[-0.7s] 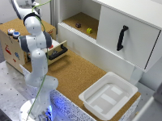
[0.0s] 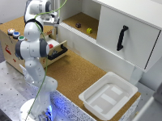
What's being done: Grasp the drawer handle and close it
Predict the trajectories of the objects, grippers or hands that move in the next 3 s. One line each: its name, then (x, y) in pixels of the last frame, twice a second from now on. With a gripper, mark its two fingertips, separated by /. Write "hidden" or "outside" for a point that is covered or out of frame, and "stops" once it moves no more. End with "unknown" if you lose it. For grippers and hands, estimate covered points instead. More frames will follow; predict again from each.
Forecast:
gripper: (53, 30)/(44, 30) (62, 40)/(53, 38) (65, 47)/(58, 43) (65, 50)/(59, 45) (65, 53)/(61, 49) (64, 55)/(64, 55) (62, 53)/(62, 53)

